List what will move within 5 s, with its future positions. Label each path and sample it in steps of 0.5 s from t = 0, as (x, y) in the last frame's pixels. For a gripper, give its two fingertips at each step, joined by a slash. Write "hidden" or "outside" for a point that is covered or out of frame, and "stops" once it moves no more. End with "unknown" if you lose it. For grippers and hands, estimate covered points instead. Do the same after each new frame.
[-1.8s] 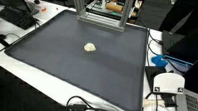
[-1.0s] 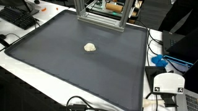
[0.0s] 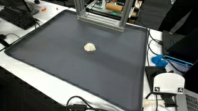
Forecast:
wooden dough roller: (114, 5) (114, 5) (114, 5) (114, 5) (114, 5) (114, 5) (114, 5) (114, 5) (113, 5) (111, 4) (109, 5)

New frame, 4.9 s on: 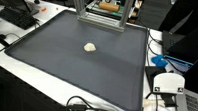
wooden dough roller: (110, 4) (105, 10) (101, 16) (99, 19) (99, 22) (95, 28) (92, 34) (90, 37) stops
gripper: outside outside outside outside (95, 3)/(107, 5) (89, 13)/(101, 16) (85, 19)/(96, 22) (84, 22)/(95, 26) (85, 23)/(95, 26) (85, 23)/(95, 26) (86, 24)/(96, 27)

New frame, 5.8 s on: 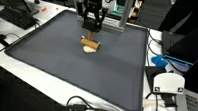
gripper: (85, 26)/(95, 29) (85, 26)/(95, 30) (84, 27)/(94, 30) (83, 27)/(93, 31) (85, 26)/(94, 30) (86, 26)/(95, 30) (87, 25)/(96, 29) (87, 25)/(96, 29) (87, 23)/(96, 27) (89, 22)/(98, 26) (89, 22)/(98, 25)

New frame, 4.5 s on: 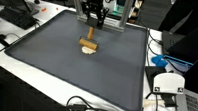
wooden dough roller: (89, 40) (89, 39) (90, 38) (90, 38) (90, 38) (90, 40) (89, 42) (88, 44) (88, 44) (88, 43) (89, 42)
gripper: (89, 22)/(98, 26) (89, 21)/(98, 25) (89, 20)/(98, 24) (89, 20)/(98, 23) (89, 21)/(98, 23) (89, 23)/(98, 25) (88, 25)/(97, 27) (88, 26)/(97, 29) (88, 27)/(97, 30) (90, 26)/(98, 29) (90, 25)/(99, 27)

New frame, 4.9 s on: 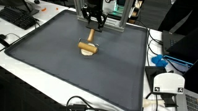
wooden dough roller: (89, 43) (90, 40) (91, 39) (91, 37) (91, 38) (90, 39) (90, 42) (89, 44) (89, 42) (91, 40) (92, 38)
gripper: (90, 25)/(98, 28) (91, 23)/(99, 25) (91, 21)/(99, 24) (91, 19)/(99, 22) (91, 19)/(99, 22) (91, 22)/(99, 24) (90, 25)/(99, 27) (90, 27)/(99, 29) (91, 25)/(99, 28) (92, 23)/(100, 25) (92, 20)/(100, 22)

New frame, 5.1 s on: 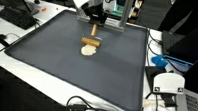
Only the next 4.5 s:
wooden dough roller: (92, 37) (92, 37) (92, 37) (92, 37) (92, 36) (93, 28) (97, 18) (103, 10) (108, 6) (112, 5)
gripper: (92, 20)/(100, 22) (92, 20)/(101, 22) (92, 23)/(100, 25) (92, 24)/(100, 27) (90, 17)/(99, 20) (87, 12)/(97, 15) outside/(101, 2) outside outside outside

